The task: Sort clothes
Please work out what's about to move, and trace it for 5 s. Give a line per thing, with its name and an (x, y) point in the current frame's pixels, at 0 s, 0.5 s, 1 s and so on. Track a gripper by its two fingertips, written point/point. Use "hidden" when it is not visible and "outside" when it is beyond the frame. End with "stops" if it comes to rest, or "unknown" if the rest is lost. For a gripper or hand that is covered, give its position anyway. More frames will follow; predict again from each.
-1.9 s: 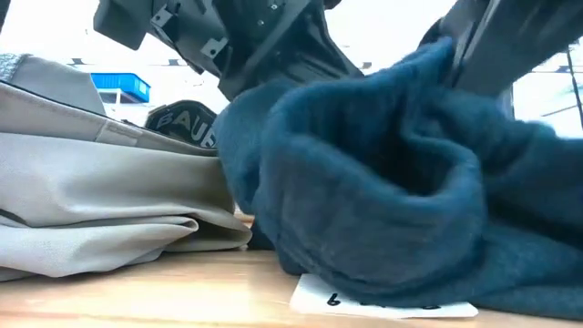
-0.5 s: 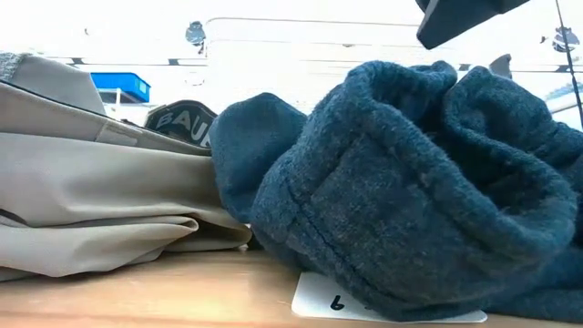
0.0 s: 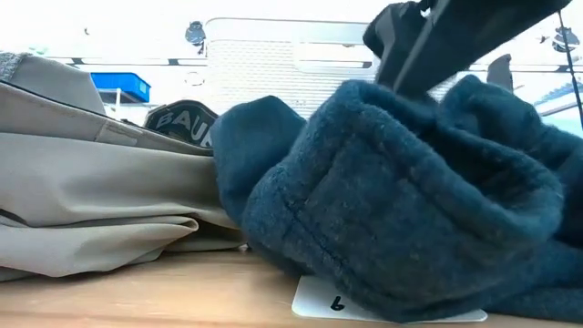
dark blue sweatpants: (408, 196) (433, 196) (410, 210) (410, 210) (419, 196) (415, 173) hidden (353, 2) (311, 66) (315, 115) (319, 141)
right gripper: (401, 109)/(378, 100) (428, 191)/(410, 178) (401, 205)/(383, 191) (401, 205)/(383, 191) (414, 196)/(396, 182) (411, 101)/(389, 91) outside outside outside (314, 105)/(328, 108) (314, 123)/(351, 123)

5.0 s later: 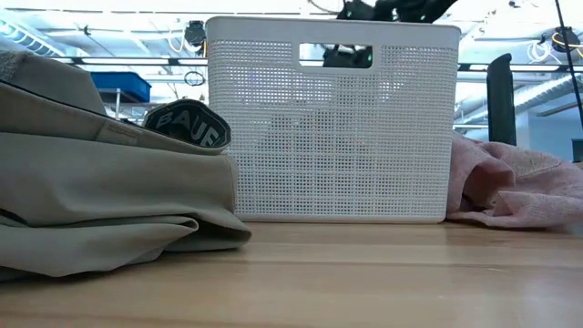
dark blue sweatpants: (319, 141) (321, 153) (323, 155) (321, 154) stops
left gripper: outside outside outside outside outside outside outside outside (184, 62)/(192, 36) (196, 88)/(204, 71) (208, 114)/(217, 105)
right gripper: (314, 123)/(351, 123) (310, 150)/(351, 150) (310, 150)/(355, 150) outside outside outside outside outside (448, 31)/(455, 28) (479, 68)/(486, 65) (510, 105)/(518, 102)

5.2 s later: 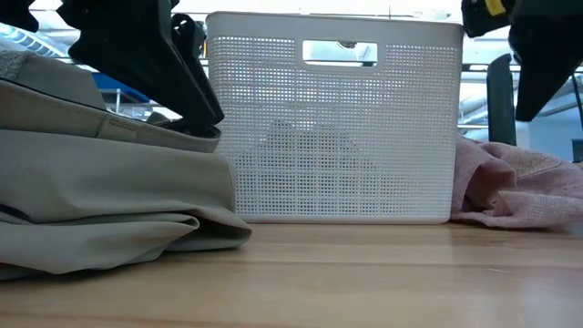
pink button-up shirt: (512, 184) (512, 184) (512, 186) (509, 154) (480, 113) (398, 118) (301, 150) (298, 156) stops
left gripper: (213, 125)/(222, 118) (219, 127)/(228, 119) (219, 127)/(228, 119) (231, 115)/(238, 108) (248, 98)/(253, 92) outside outside outside outside outside outside
right gripper: (522, 120)/(530, 117) (504, 183)/(519, 169) (505, 196)/(517, 189) (533, 152)/(542, 148) outside outside outside outside outside outside outside

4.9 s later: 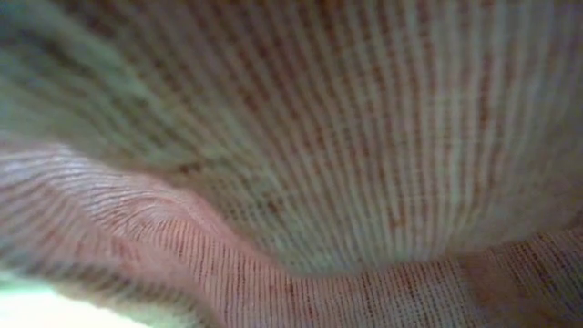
pink button-up shirt: (293, 159) (314, 150) (329, 128) (308, 145) (425, 125) (407, 106) (364, 109) (323, 123) (310, 137) stops

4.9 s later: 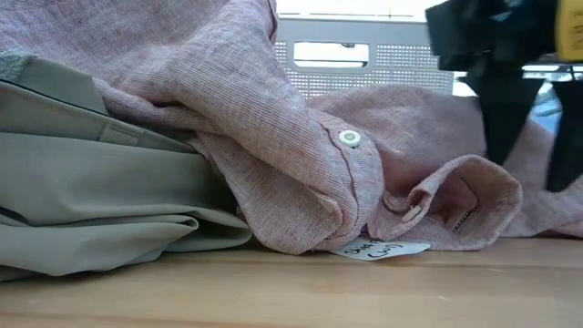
pink button-up shirt: (310, 137) (304, 139) (298, 140) (314, 112) (335, 72) (328, 69) (328, 73) (328, 73) (339, 78) (310, 73) (219, 50)
right gripper: (496, 164)/(553, 190) (500, 181)/(541, 197) (504, 198)/(529, 205) outside outside outside outside outside outside outside outside

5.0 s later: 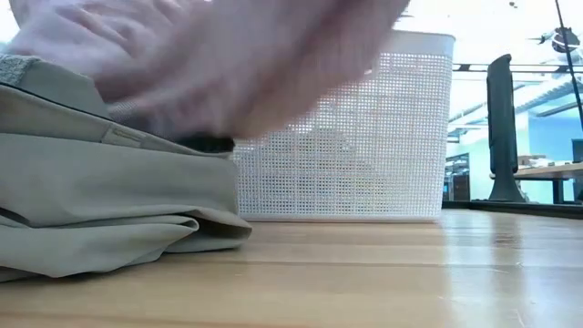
pink button-up shirt: (219, 50) (269, 68) (355, 96) (405, 121) (365, 127) (349, 131) (338, 140) (329, 150) (319, 159) (316, 163) (309, 164)
left gripper: outside outside outside outside outside outside outside outside (301, 73)/(310, 60) (297, 69)/(307, 56) (312, 46)/(322, 34)
right gripper: outside outside outside outside outside outside outside outside outside (565, 137)/(581, 137) (548, 139)/(567, 142)

